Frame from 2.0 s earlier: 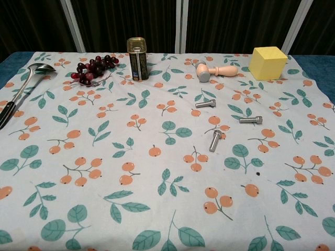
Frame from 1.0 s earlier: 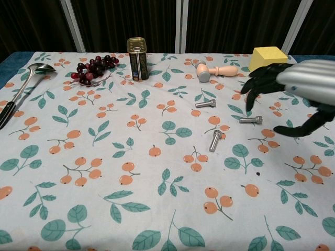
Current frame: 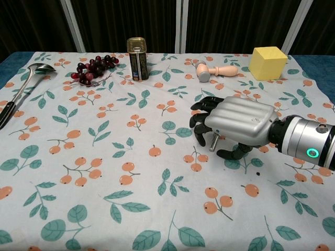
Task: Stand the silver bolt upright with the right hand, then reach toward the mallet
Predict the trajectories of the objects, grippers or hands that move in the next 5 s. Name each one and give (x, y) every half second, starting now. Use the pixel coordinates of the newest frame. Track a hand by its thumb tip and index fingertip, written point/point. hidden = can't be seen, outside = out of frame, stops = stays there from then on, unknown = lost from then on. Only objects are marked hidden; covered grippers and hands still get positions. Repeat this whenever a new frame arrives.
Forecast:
silver bolt: (216, 141) (216, 141) (210, 139) (204, 140) stops
silver bolt: (251, 120) (251, 120) (251, 120) (251, 120) (251, 120) (251, 120) (251, 120) (251, 120) (250, 119) (246, 119) (243, 121)
right robot hand: (218, 153)/(204, 145) (216, 150)/(209, 146) (211, 143)/(204, 140) (208, 135)/(201, 133) (208, 133)/(198, 131) (221, 121)/(206, 112) (243, 120)/(233, 108) (244, 123)/(236, 115) (243, 124)/(238, 119) (243, 121)/(238, 118) (243, 120)/(239, 115)

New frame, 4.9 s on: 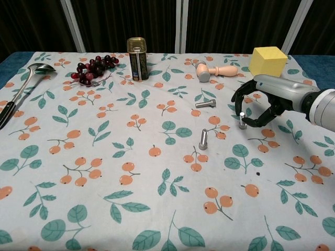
silver bolt: (206, 104) (206, 104) (206, 104) (206, 104) (206, 104) (206, 104) (206, 104) (205, 102) (197, 104) (200, 104) (200, 104)
right robot hand: (243, 120)/(238, 115) (245, 119)/(240, 115) (247, 115)/(239, 110) (240, 94)/(232, 89) (216, 99)/(208, 92) (204, 106)/(196, 99) (200, 107)/(194, 103) (199, 107)/(195, 105) (194, 102)/(189, 99) (201, 101)/(197, 98) (200, 102)/(196, 100)

